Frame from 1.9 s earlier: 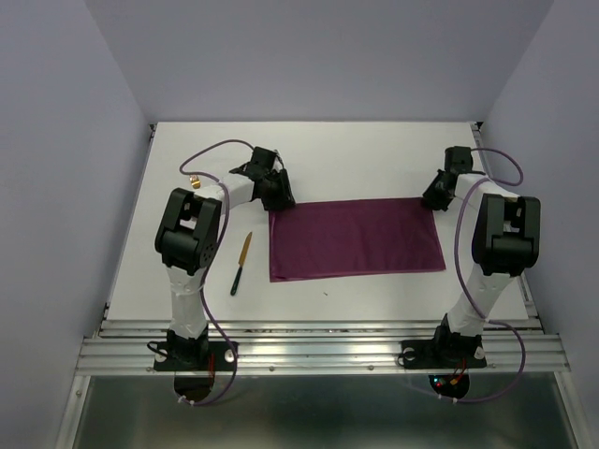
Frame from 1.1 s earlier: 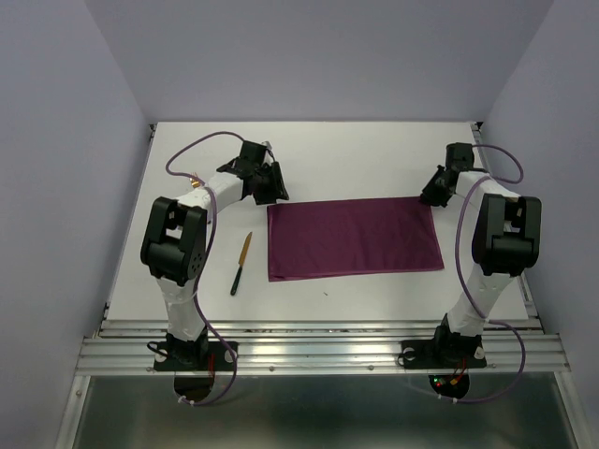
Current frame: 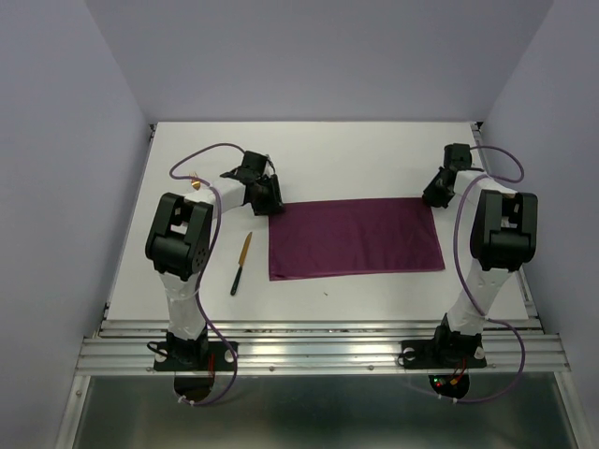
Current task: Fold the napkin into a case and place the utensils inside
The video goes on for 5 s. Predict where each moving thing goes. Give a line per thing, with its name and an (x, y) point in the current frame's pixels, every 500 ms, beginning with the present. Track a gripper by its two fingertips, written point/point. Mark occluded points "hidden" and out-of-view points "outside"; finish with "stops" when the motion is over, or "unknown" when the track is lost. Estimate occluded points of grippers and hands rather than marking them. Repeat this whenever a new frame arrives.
purple cloth napkin: (355, 238) (354, 235) (354, 235) (354, 235) (355, 235) (354, 235) (354, 233) (341, 233) (330, 234) (319, 234) (313, 235)
robot's left gripper: (273, 213)/(283, 210) (275, 205)/(286, 202) (268, 190)/(281, 187) (262, 220)/(274, 217) (259, 223)/(272, 220) (259, 227)/(272, 223) (268, 226)/(280, 223) (273, 226)/(283, 223) (276, 225)/(286, 222) (276, 226)/(285, 223) (269, 231)/(276, 229)
robot's right gripper: (427, 201)/(429, 203) (427, 200)/(429, 202) (432, 185)/(438, 190) (430, 230)/(444, 239) (432, 235)/(438, 238) (434, 235)/(434, 235) (432, 222)/(432, 222) (382, 210)/(382, 210) (326, 213)/(326, 213) (299, 218)/(299, 218) (298, 217)/(298, 217)

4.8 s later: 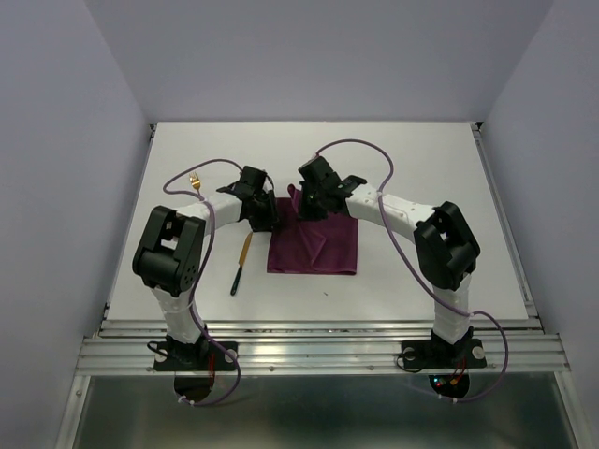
robot's left gripper: (272, 229)/(282, 226) (271, 234)/(271, 234) (276, 233)/(276, 233) (277, 232)/(277, 232) (277, 232)/(277, 232) (277, 232)/(277, 232) (270, 236)/(270, 236) (269, 238)/(269, 238) (263, 243)/(263, 243) (249, 221)/(249, 221) (280, 194)/(280, 194)
robot's right gripper: (298, 217)/(298, 217) (298, 219)/(298, 219) (297, 220)/(297, 220) (282, 224)/(282, 224) (282, 225)/(282, 225) (275, 224)/(290, 225) (325, 228)/(327, 229) (314, 245)/(314, 245) (289, 248)/(289, 248) (319, 232)/(319, 232) (351, 211)/(351, 211)

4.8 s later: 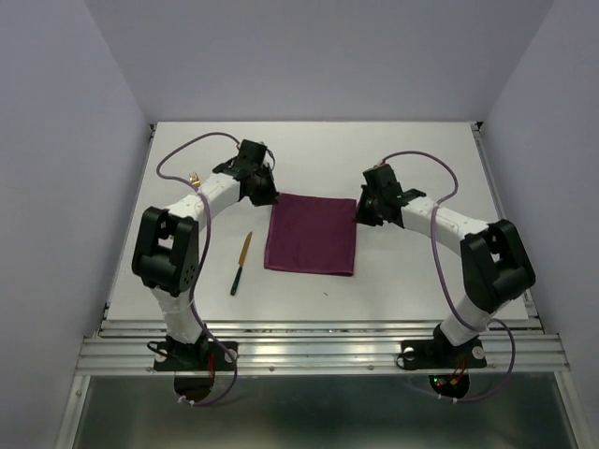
robot's left gripper: (277, 200)/(277, 200) (281, 199)/(281, 199) (282, 203)/(282, 203) (280, 204)/(280, 204) (281, 205)/(281, 205) (281, 205)/(281, 205) (281, 204)/(281, 204) (280, 206)/(280, 206) (282, 204)/(282, 204) (278, 187)/(279, 187) (263, 217)/(263, 217)
robot's right gripper: (353, 219)/(353, 219) (354, 203)/(354, 203) (359, 201)/(359, 201) (357, 244)/(357, 244) (362, 255)/(362, 255) (363, 265)/(363, 265) (354, 217)/(354, 217) (355, 224)/(355, 224) (363, 245)/(363, 245) (364, 224)/(364, 224) (348, 211)/(348, 211)

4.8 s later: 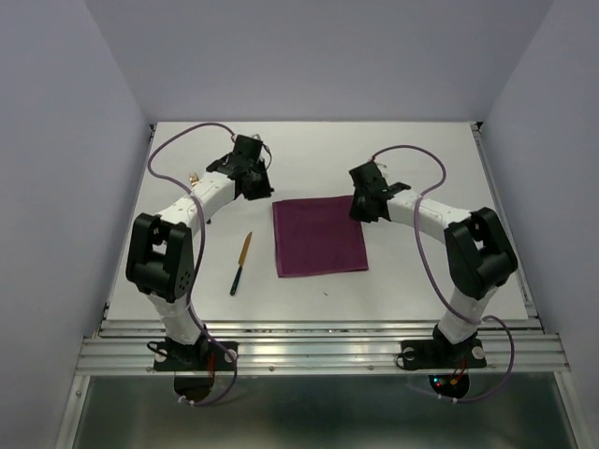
purple cloth napkin: (319, 237) (321, 239) (328, 242) stops
robot's left gripper: (269, 195)/(270, 195) (261, 215)/(262, 215) (260, 216)/(261, 216) (244, 207)/(245, 207) (238, 214)/(239, 213) (240, 215)/(241, 214) (241, 216)/(242, 216) stops
robot's right gripper: (355, 216)/(355, 216) (352, 217)/(352, 217) (357, 219)/(359, 219) (294, 245)/(302, 242) (276, 266)/(283, 262) (282, 265)/(284, 263) (285, 255)/(285, 255) (307, 239)/(307, 239) (340, 220)/(340, 220) (355, 217)/(355, 217) (359, 216)/(359, 216)

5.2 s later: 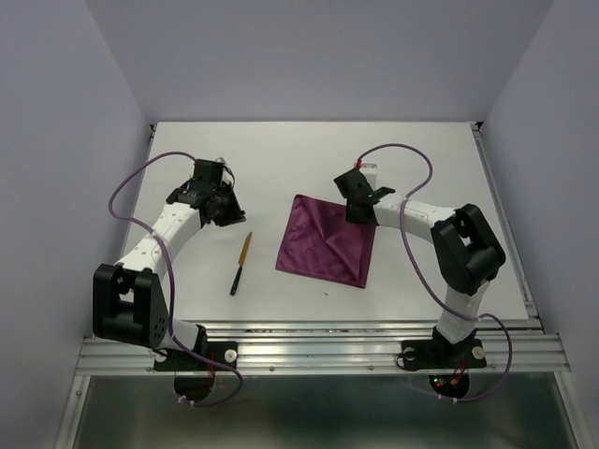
robot's left gripper: (243, 219)/(244, 219) (243, 217)/(244, 217) (244, 218)/(245, 217) (276, 195)/(276, 195) (306, 195)/(306, 195) (304, 203)/(304, 203) (303, 200)/(303, 200) (322, 203)/(322, 203) (316, 208)/(316, 208) (310, 197)/(310, 197) (305, 198)/(305, 198)
robot's right gripper: (359, 215)/(359, 215) (360, 207)/(360, 207) (355, 207)/(370, 207) (368, 199)/(373, 200) (363, 242)/(363, 242) (360, 265)/(360, 265) (361, 263)/(361, 263) (359, 263)/(359, 263) (358, 267)/(358, 267) (362, 267)/(362, 267) (364, 267)/(364, 267)

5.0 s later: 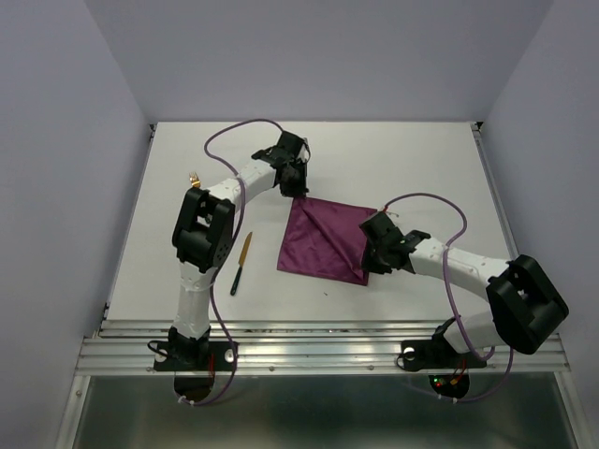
robot's left gripper: (305, 198)/(305, 198) (302, 204)/(302, 204) (303, 204)/(303, 204) (308, 195)/(308, 195) (305, 201)/(305, 201) (302, 207)/(302, 207) (309, 202)/(309, 202) (311, 212)/(311, 212) (312, 209)/(312, 209) (308, 189)/(308, 189) (295, 193)/(295, 193)
robot's right gripper: (364, 267)/(364, 267) (363, 267)/(363, 267) (356, 268)/(356, 268) (355, 263)/(355, 263) (346, 254)/(346, 254) (355, 234)/(355, 234) (357, 242)/(357, 242) (359, 266)/(359, 266) (356, 256)/(356, 256) (361, 271)/(361, 271) (355, 255)/(355, 255)

